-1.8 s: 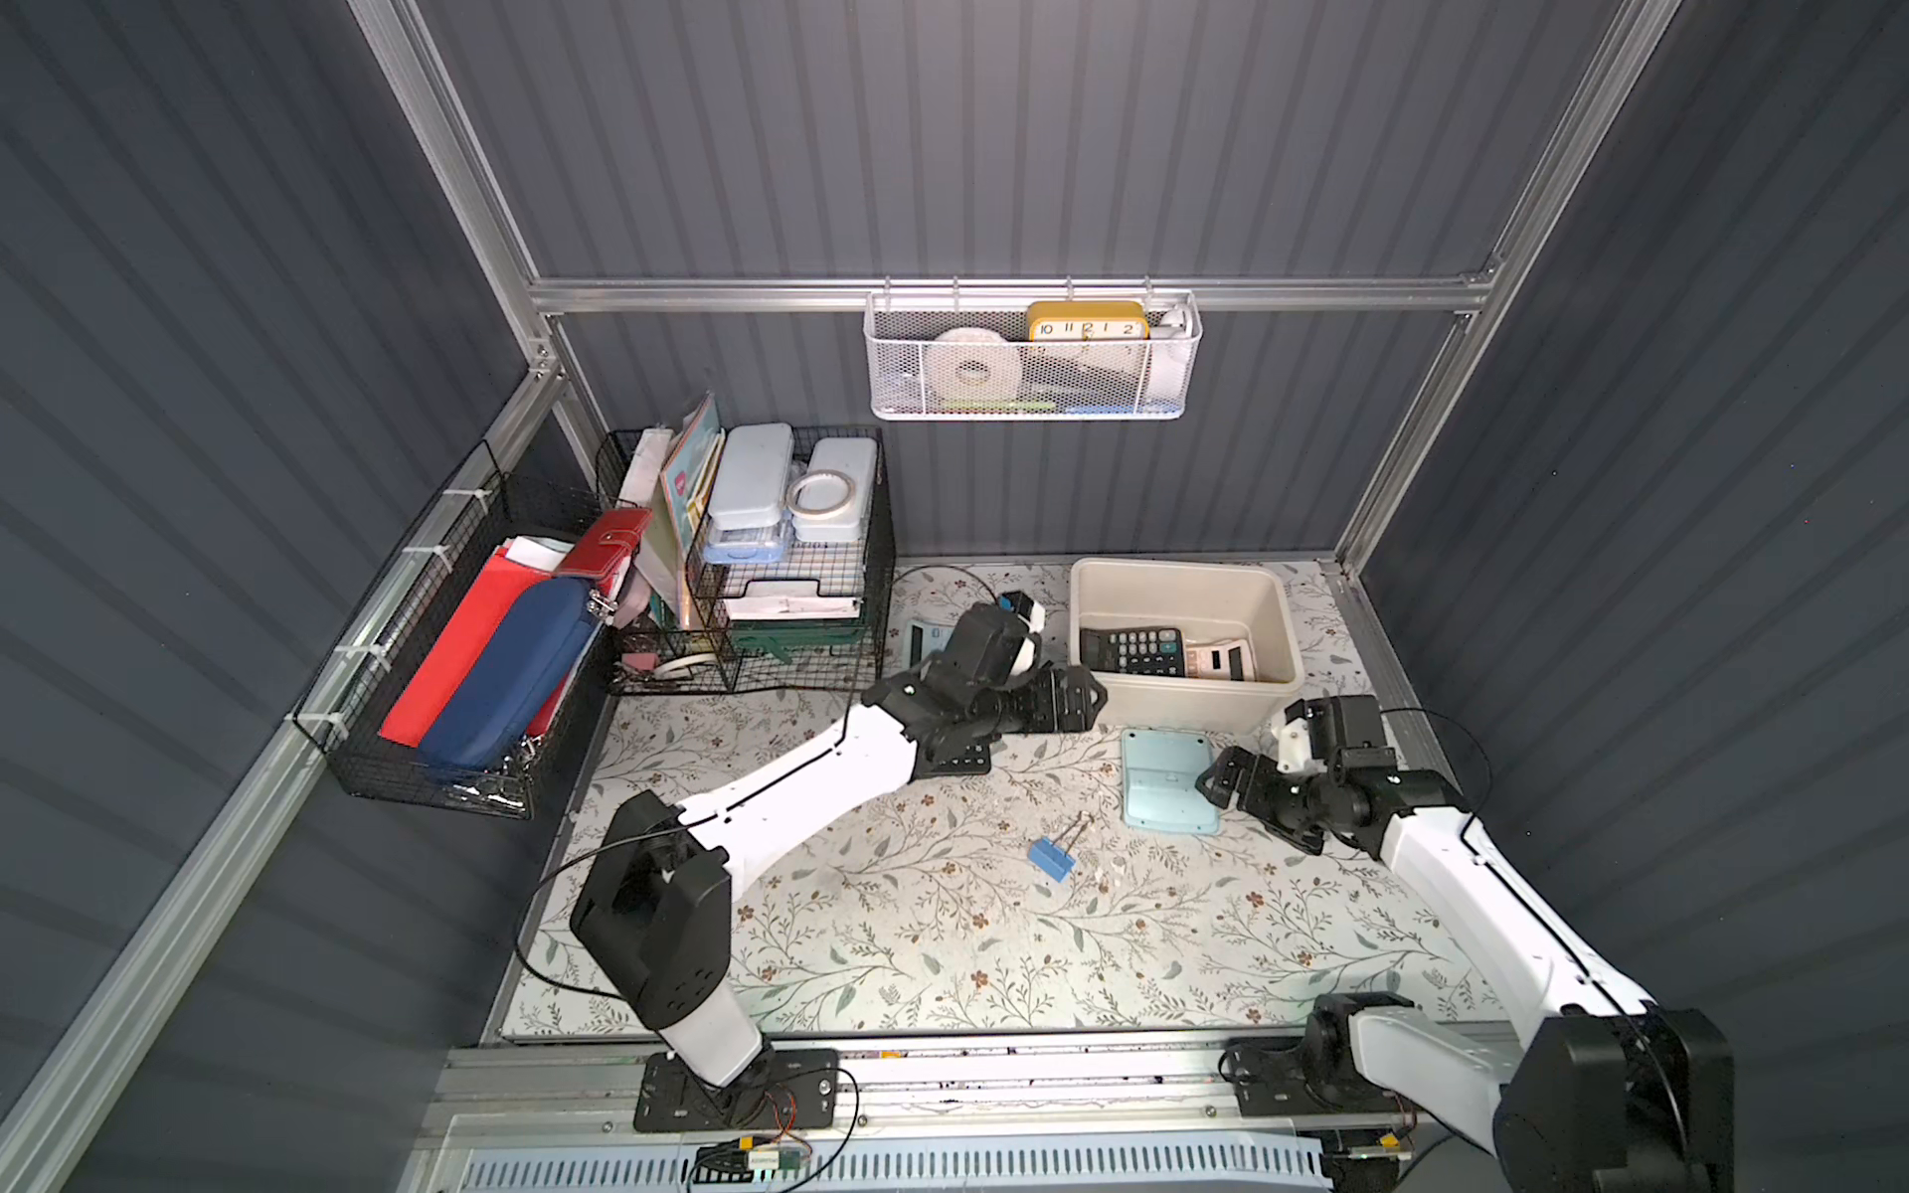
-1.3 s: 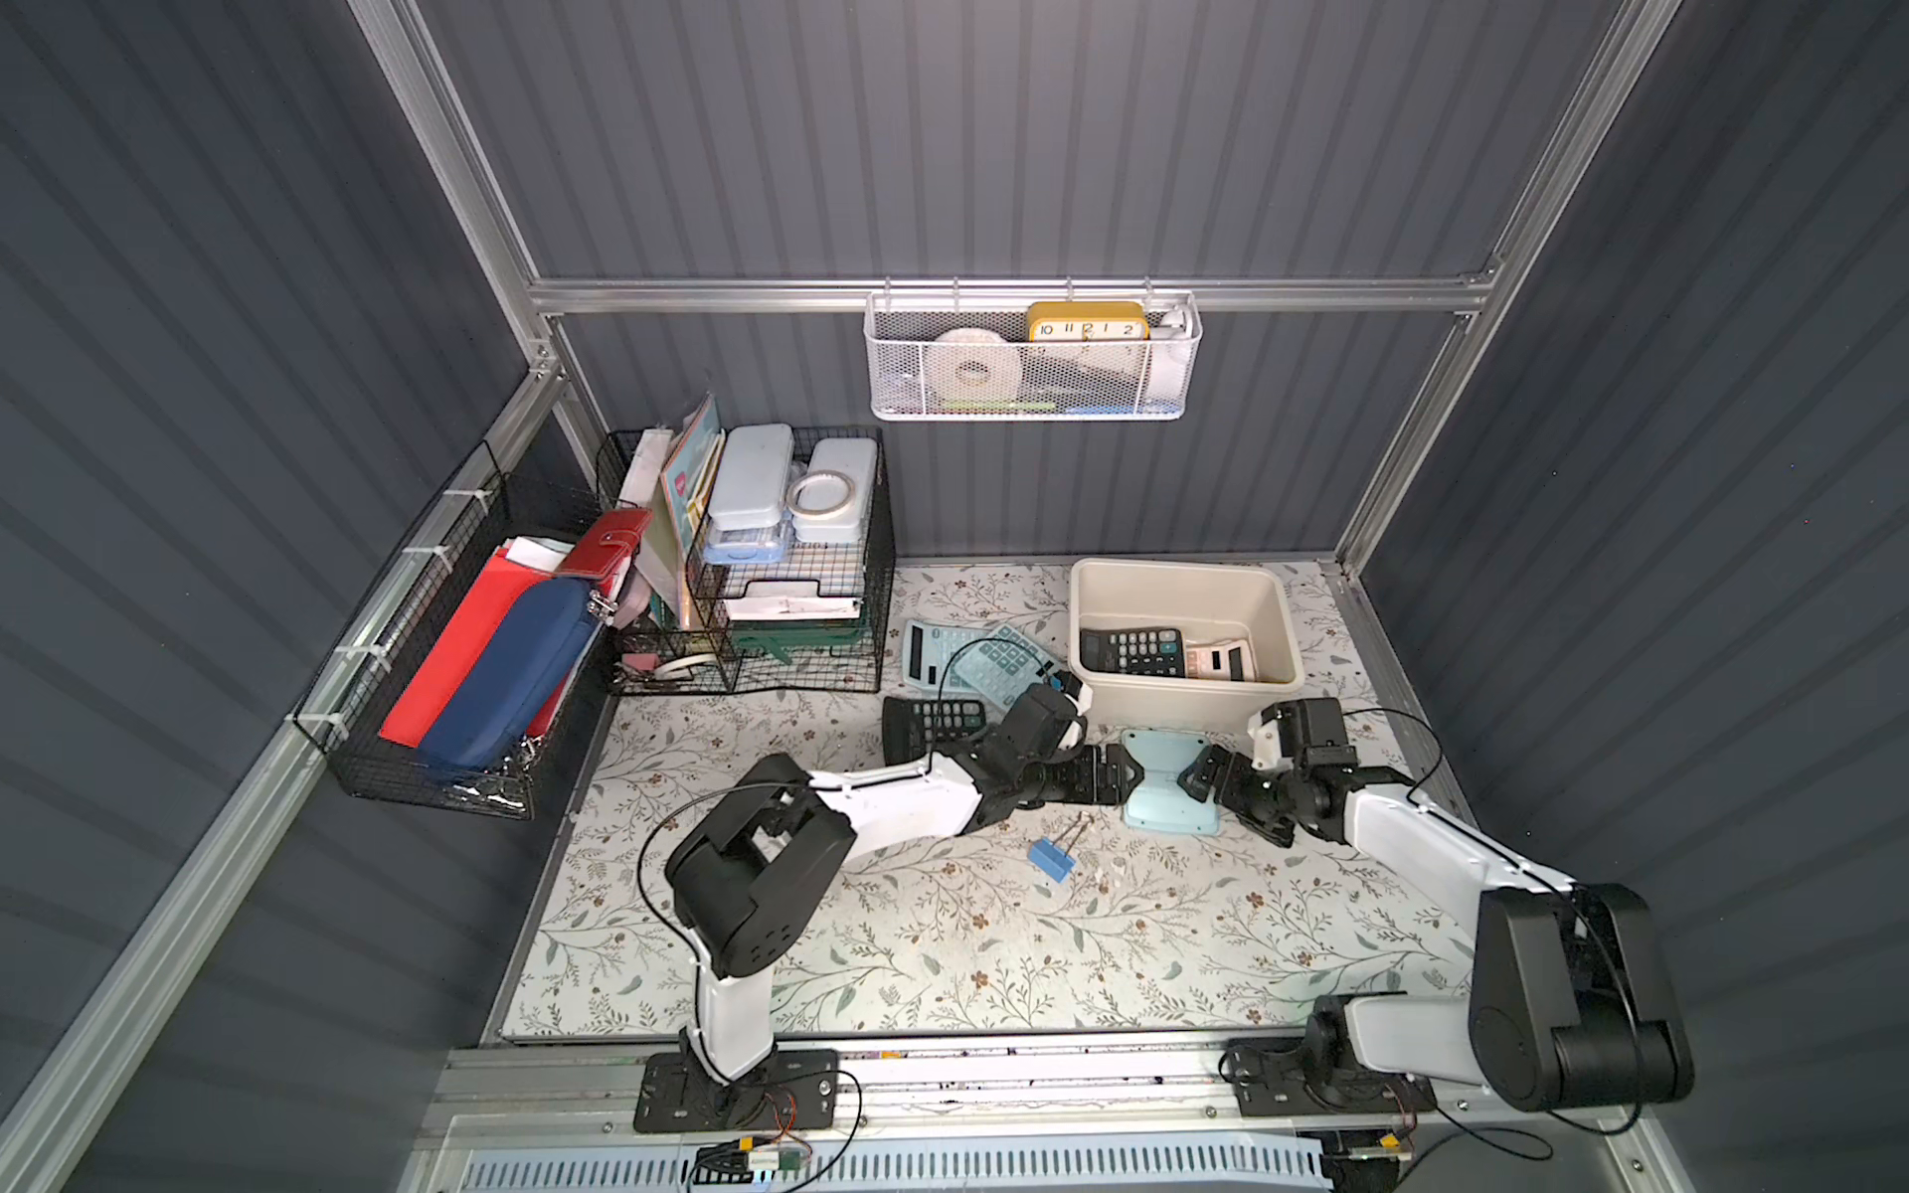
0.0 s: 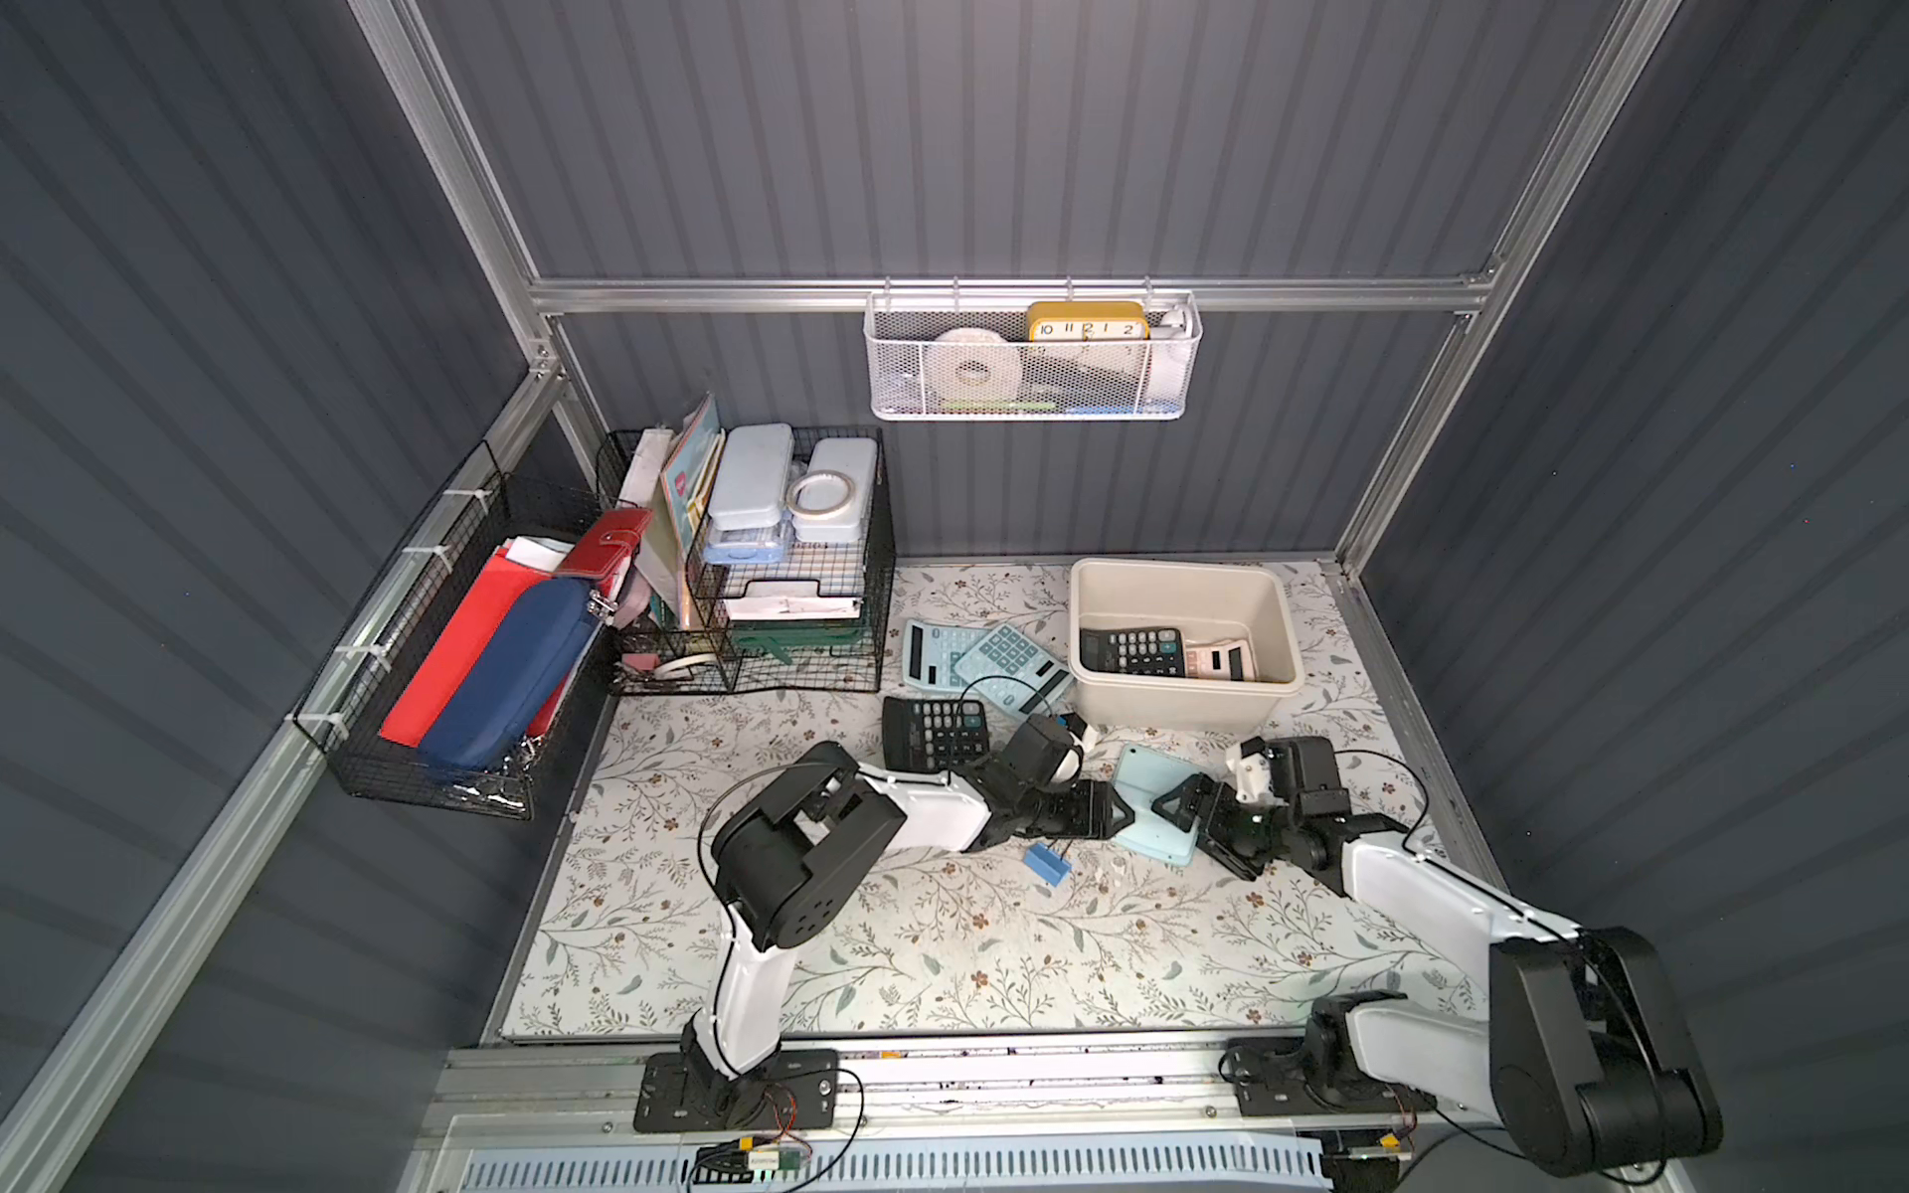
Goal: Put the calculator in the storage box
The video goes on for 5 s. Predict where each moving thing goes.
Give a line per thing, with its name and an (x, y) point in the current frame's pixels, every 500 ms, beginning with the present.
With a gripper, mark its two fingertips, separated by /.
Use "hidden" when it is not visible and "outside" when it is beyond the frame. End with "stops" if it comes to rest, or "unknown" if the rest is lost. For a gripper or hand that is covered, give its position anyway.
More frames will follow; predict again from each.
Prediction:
light blue calculator: (1160, 805) (1157, 805) (1163, 805) (1171, 798) (1150, 777) (1118, 747) (1080, 725) (1053, 721) (1046, 717) (1034, 682) (1036, 650)
robot's left gripper: (1103, 815)/(1134, 817) (1107, 796)/(1140, 796) (1119, 803)/(1141, 803) (1119, 795)/(1145, 794) (1085, 727)/(1143, 724) (999, 664)/(1058, 639) (1009, 679)/(1053, 638) (1036, 692)/(1053, 676) (1041, 697)/(1047, 691) (1003, 658)/(1009, 653) (1000, 636)/(1005, 631)
robot's right gripper: (1157, 808)/(1197, 841) (1164, 794)/(1201, 833) (1160, 790)/(1176, 814) (1169, 803)/(1178, 813) (1143, 805)/(1158, 807) (1117, 786)/(1137, 777) (1086, 753)/(1104, 739) (1067, 751)/(1081, 735) (1054, 763)/(1084, 726) (1078, 755)/(1151, 713) (1137, 690)/(1170, 707)

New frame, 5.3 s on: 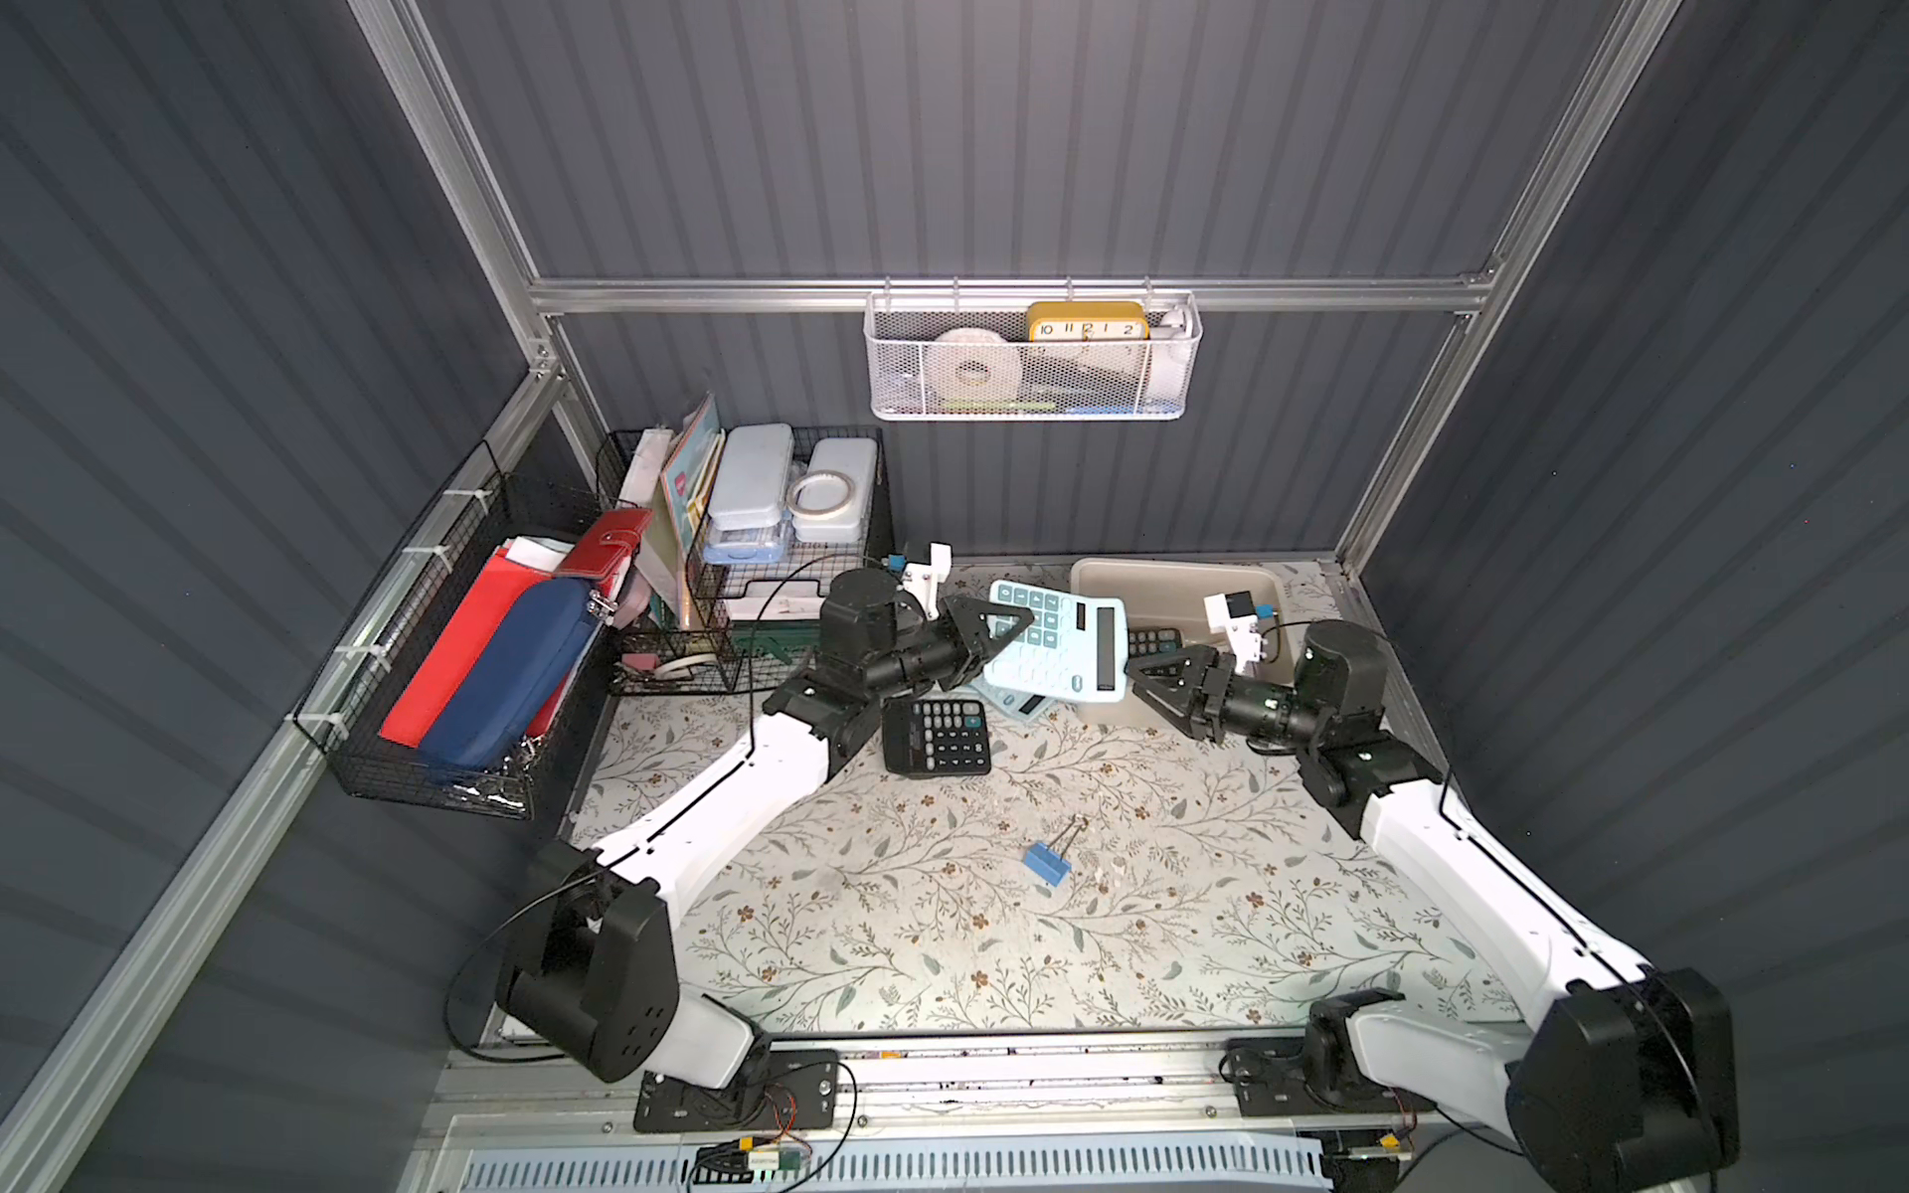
light blue calculator: (1056, 644) (1062, 652) (1062, 658) (1065, 659) (1093, 650) (1170, 625) (1200, 629) (1211, 633) (1200, 643) stops
robot's left gripper: (1025, 620)/(1029, 616) (1033, 633)/(1036, 629) (1033, 635)/(1037, 631) (1034, 634)/(1037, 630) (996, 648)/(1036, 616) (940, 652)/(994, 622) (932, 671)/(988, 643) (929, 687)/(986, 659) (930, 702)/(987, 674) (893, 741)/(956, 711) (852, 775)/(911, 743)
robot's right gripper: (1127, 669)/(1134, 689) (1118, 660)/(1118, 666) (1117, 661)/(1117, 668) (1116, 661)/(1116, 665) (1144, 654)/(1146, 658) (1221, 620)/(1226, 624) (1239, 615)/(1245, 617) (1247, 618)/(1252, 620) (1257, 624)/(1280, 628) (1249, 612)/(1298, 624) (1167, 669)/(1231, 683)

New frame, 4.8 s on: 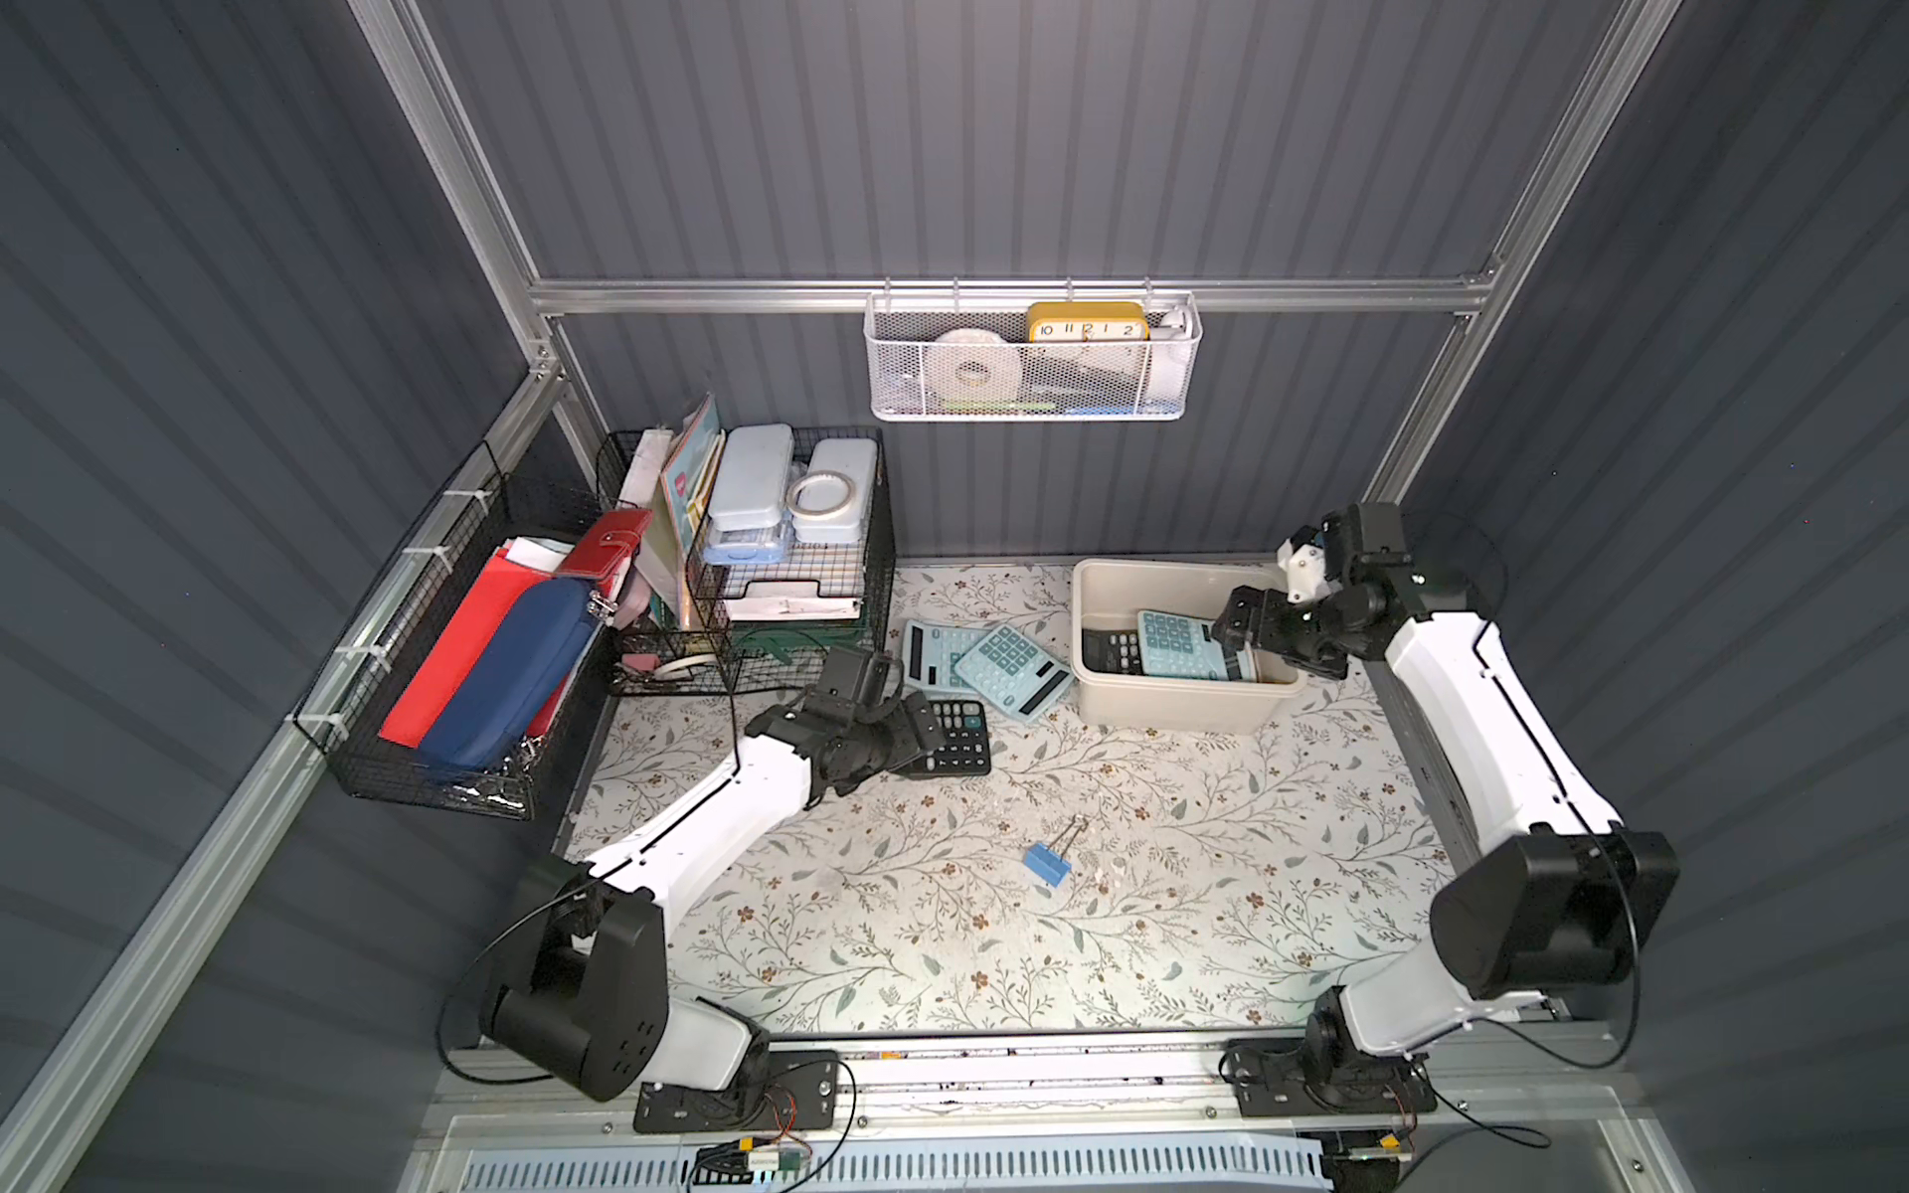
black calculator: (937, 737) (937, 737) (937, 737) (929, 746) (936, 736) (994, 672) (1058, 615) (1129, 600) (1136, 631) stops
robot's left gripper: (870, 756)/(933, 725) (848, 779)/(892, 751) (886, 760)/(900, 752) (895, 761)/(900, 758) (884, 754)/(889, 751) (934, 701)/(939, 699) (1017, 614)/(1023, 611) (1089, 604)/(1095, 602) (1102, 635)/(1108, 634) (1103, 633)/(1122, 628) (1079, 609)/(1130, 597)
robot's right gripper: (1212, 634)/(1278, 655) (1166, 702)/(1226, 716) (1161, 717)/(1216, 733) (1163, 714)/(1217, 731) (1173, 725)/(1231, 745) (1212, 730)/(1279, 761) (1280, 733)/(1354, 776) stops

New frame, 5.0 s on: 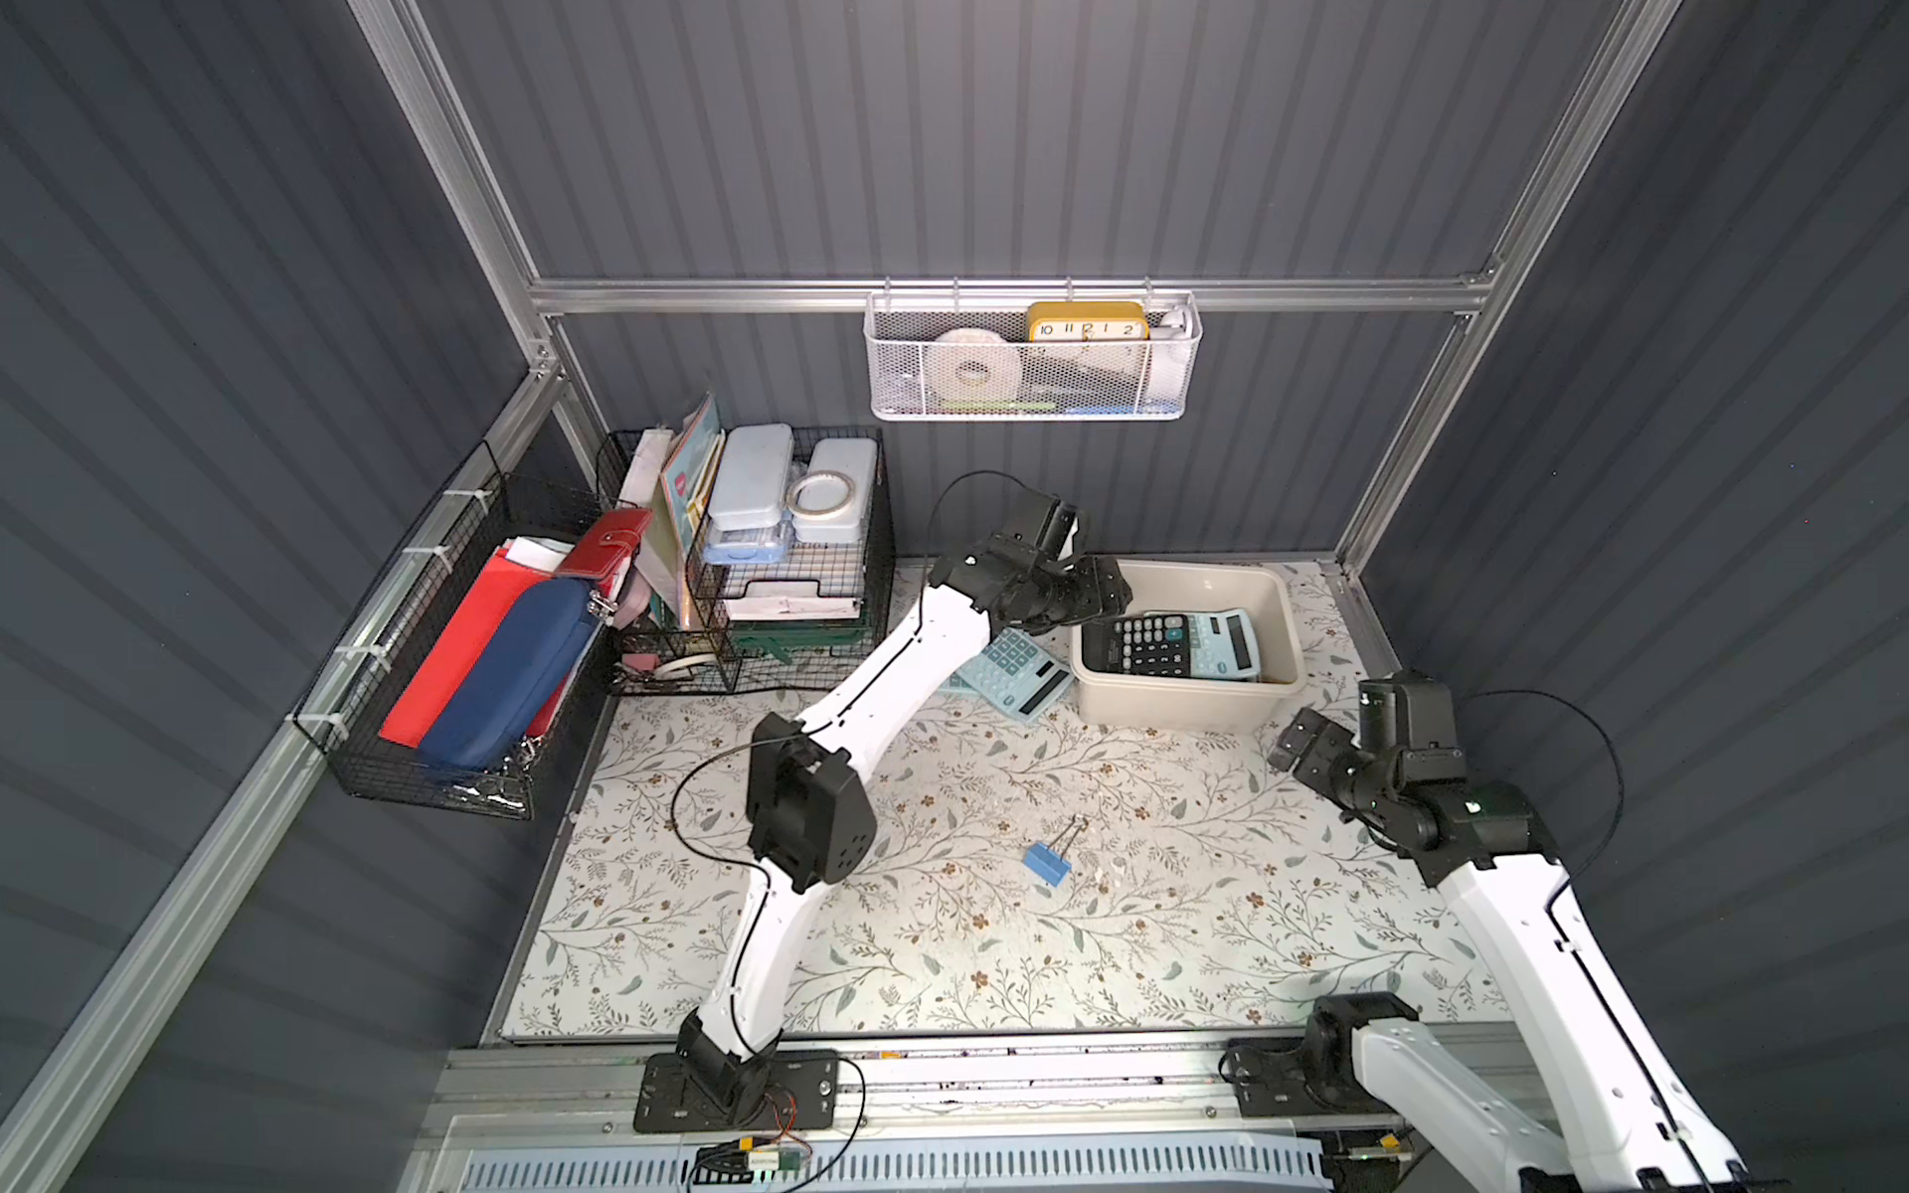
light blue calculator: (1014, 674) (1014, 674) (1014, 674) (1013, 676) (1009, 702) (1004, 757) stops
light blue calculator: (958, 659) (958, 659) (958, 659) (956, 664) (949, 697) (935, 763) (931, 788) stops
robot's left gripper: (1075, 605)/(1128, 593) (983, 638)/(1048, 621) (969, 608)/(1018, 598) (978, 613)/(1026, 612) (970, 650)/(1007, 651) (965, 707)/(1002, 705) (949, 726)/(1001, 715) (942, 765)/(1000, 749) (949, 771)/(1001, 757) stops
robot's right gripper: (1285, 737)/(1358, 782) (1236, 740)/(1298, 772) (1212, 745)/(1267, 768) (1208, 754)/(1264, 776) (1201, 757)/(1255, 780) (1186, 773)/(1235, 798) (1146, 797)/(1191, 820) (1100, 800)/(1134, 814) (1063, 811)/(1093, 822) (1045, 819)/(1068, 828) (1042, 804)/(1048, 807)

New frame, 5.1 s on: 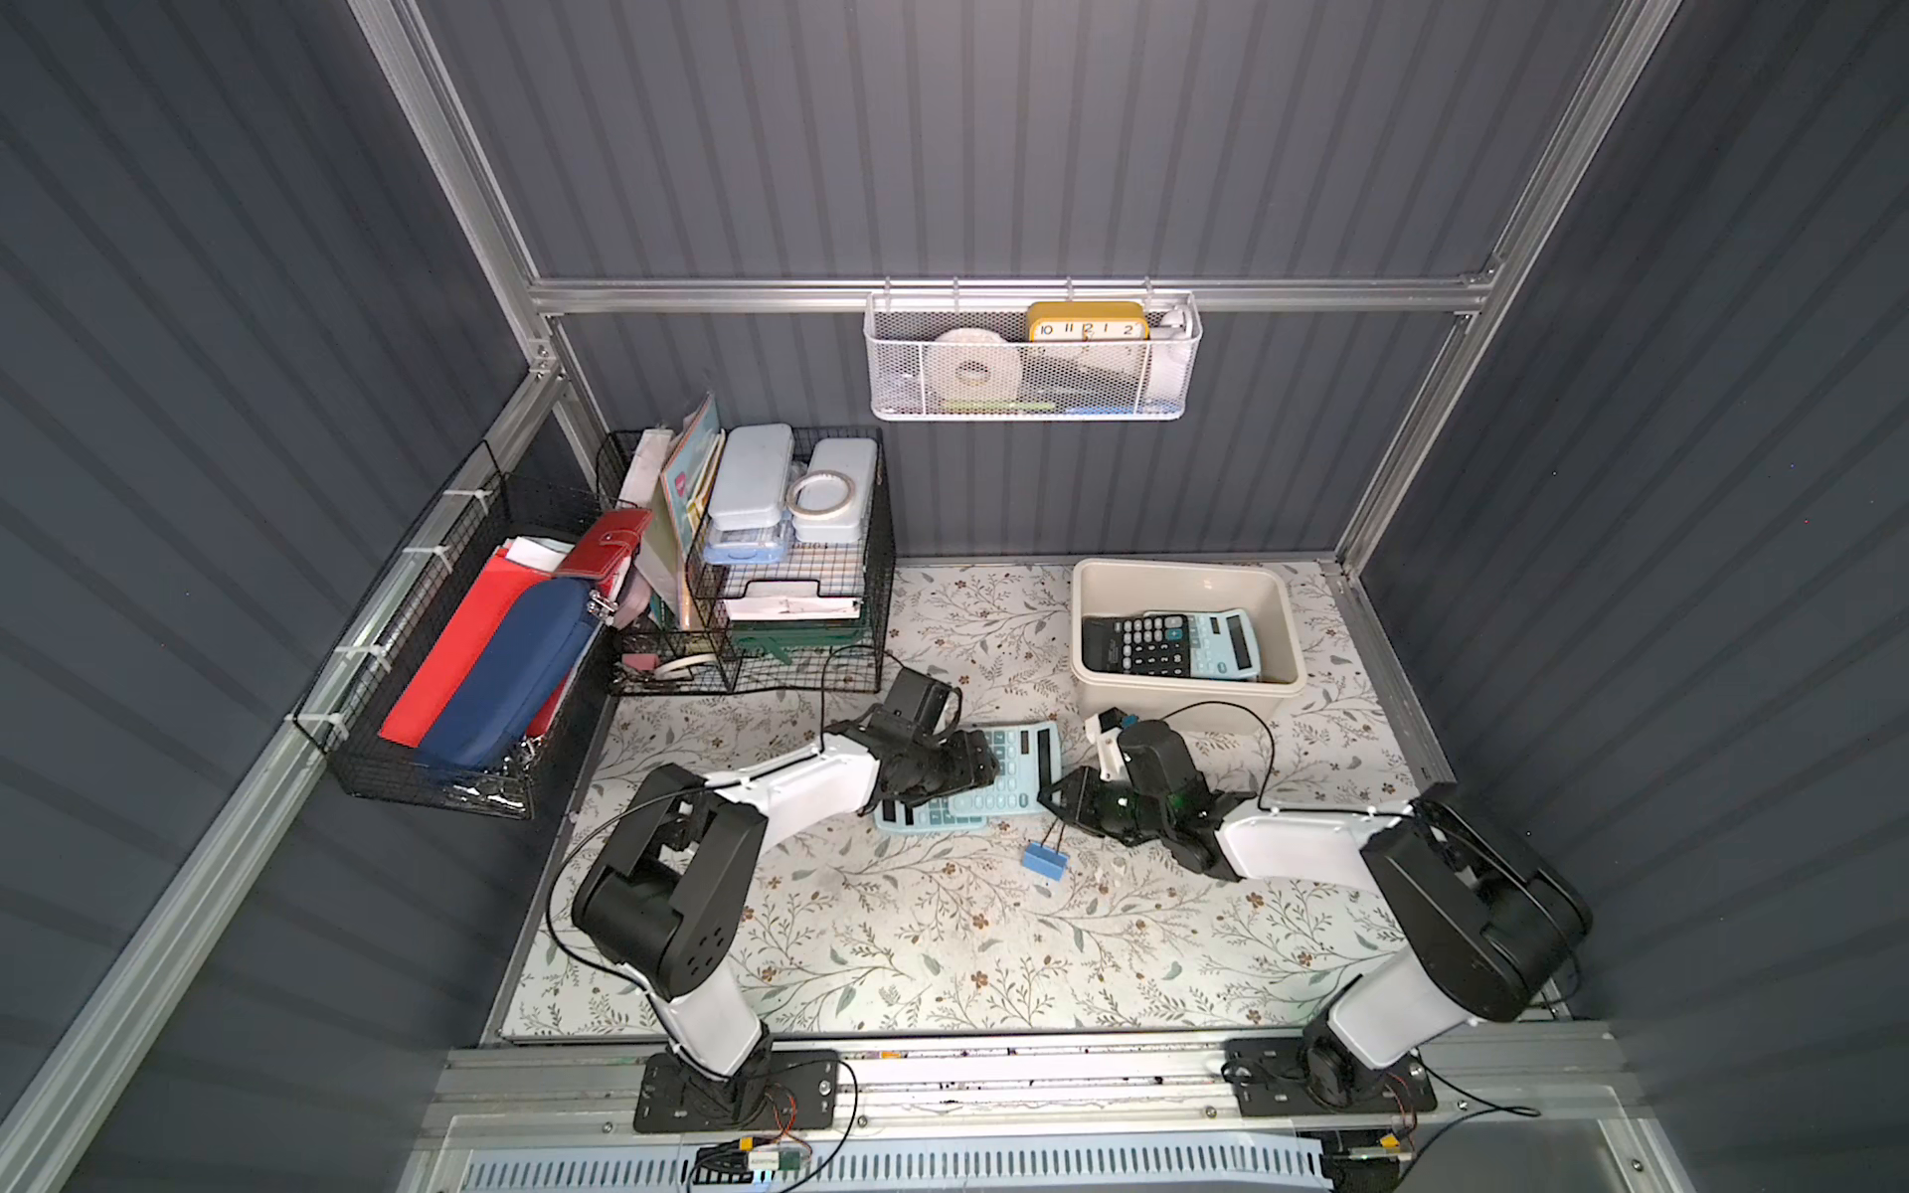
light blue calculator: (1002, 769) (1044, 758) (1118, 698) (1220, 632) (1228, 634) (1220, 624) (1220, 630) stops
robot's left gripper: (951, 778)/(997, 766) (931, 731)/(989, 714) (891, 717)/(959, 694) (887, 720)/(955, 697) (885, 721)/(954, 697) (882, 721)/(951, 697) (881, 722)/(950, 698) (873, 741)/(942, 718) (829, 794)/(892, 759) (845, 813)/(882, 784) (873, 809)/(888, 797)
robot's right gripper: (1043, 798)/(1048, 800) (1086, 793)/(1091, 795) (1162, 738)/(1168, 740) (1258, 671)/(1264, 675) (1263, 659)/(1269, 663) (1256, 645)/(1262, 649) (1256, 644)/(1265, 650) (1269, 630)/(1287, 641) (1226, 638)/(1273, 664) (1145, 704)/(1200, 719) (1131, 710)/(1184, 725)

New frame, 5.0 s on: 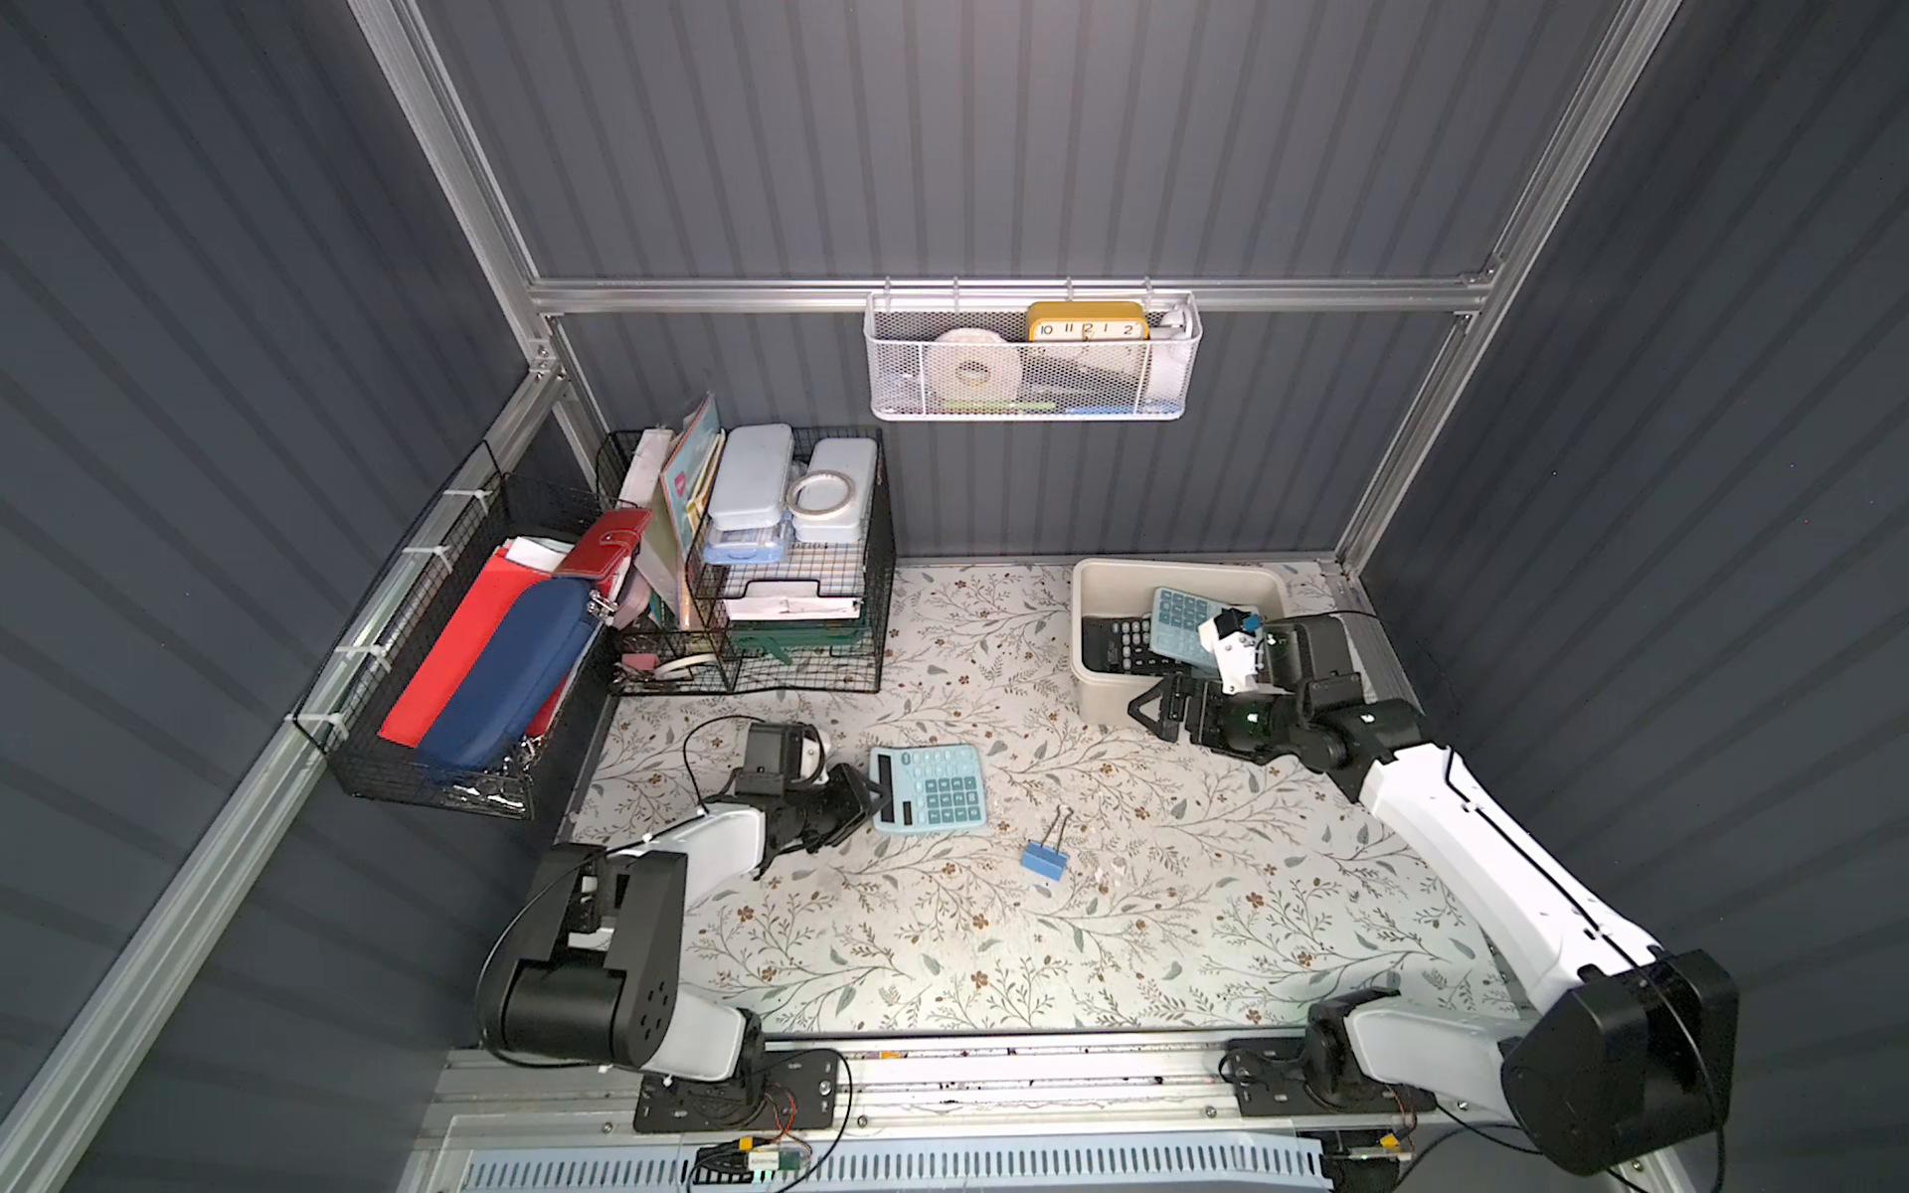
light blue calculator: (931, 790) (941, 760) (959, 723) (996, 670) (1068, 588) (1139, 582) (1136, 605) stops
robot's left gripper: (872, 809)/(888, 797) (888, 802)/(892, 799) (893, 754)/(897, 751) (952, 680)/(957, 679) (1020, 596)/(1025, 594) (1102, 582)/(1107, 580) (1097, 605)/(1102, 603) (1102, 609)/(1107, 607) (1105, 613)/(1112, 610) (1094, 614)/(1124, 605) (1059, 572)/(1106, 563)
robot's right gripper: (1131, 710)/(1184, 725) (1115, 720)/(1167, 736) (1138, 712)/(1198, 733) (1210, 741)/(1281, 771) (1247, 751)/(1321, 785) (1265, 756)/(1338, 792) (1269, 769)/(1343, 806) (1267, 772)/(1342, 809) (1266, 774)/(1340, 811) (1261, 773)/(1334, 810) (1267, 749)/(1338, 786)

